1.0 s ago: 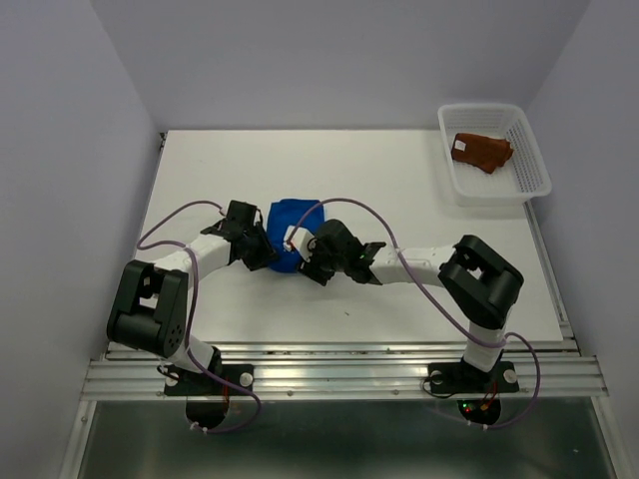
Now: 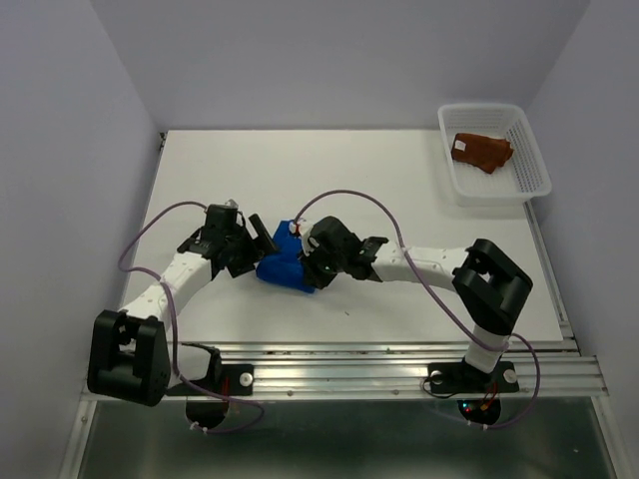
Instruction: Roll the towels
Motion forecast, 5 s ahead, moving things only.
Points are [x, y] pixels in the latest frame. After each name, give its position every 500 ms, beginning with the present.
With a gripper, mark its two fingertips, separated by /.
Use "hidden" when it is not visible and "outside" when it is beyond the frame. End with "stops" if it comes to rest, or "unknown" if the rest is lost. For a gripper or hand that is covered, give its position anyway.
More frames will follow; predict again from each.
blue towel: [291, 257] [291, 258] [293, 257] [296, 256] [296, 256] [299, 253] [299, 254] [299, 260] [299, 267] stops
robot's left gripper: [255, 266]/[279, 250] [252, 275]/[277, 259] [256, 275]/[280, 260] [263, 271]/[279, 260] [262, 269]/[278, 259] [261, 269]/[277, 259] [256, 269]/[280, 253] [253, 265]/[278, 248] [257, 273]/[281, 256] [263, 278]/[287, 261] [268, 273]/[292, 258]
robot's right gripper: [303, 283]/[304, 282] [303, 277]/[304, 277] [307, 274]/[307, 275] [302, 264]/[314, 264] [289, 282]/[300, 261] [299, 286]/[308, 264] [302, 279]/[305, 274] [298, 286]/[302, 283] [300, 285]/[303, 285] [302, 284]/[310, 286] [307, 274]/[321, 268]

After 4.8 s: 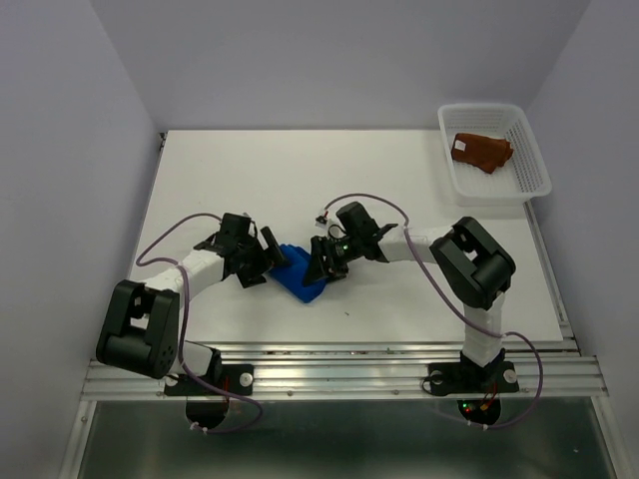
blue towel: [301, 272] [302, 271] [303, 269] [304, 267] [300, 262] [323, 229] [386, 188] [458, 146] [501, 132] [492, 162] [488, 170]
robot's left gripper: [266, 278]/[289, 263] [269, 272]/[293, 259] [270, 273]/[294, 259] [270, 272]/[294, 259] [262, 262]/[287, 247] [240, 248]/[265, 231] [232, 248]/[258, 230] [228, 248]/[253, 228] stops
robot's right gripper: [302, 285]/[313, 286] [303, 276]/[319, 261] [292, 283]/[305, 259] [298, 286]/[309, 261] [304, 268]/[306, 264] [332, 235]/[335, 231] [414, 141]/[417, 136] [481, 125]/[485, 121] [507, 136]/[510, 132] [492, 168]/[494, 164] [487, 176]/[492, 164]

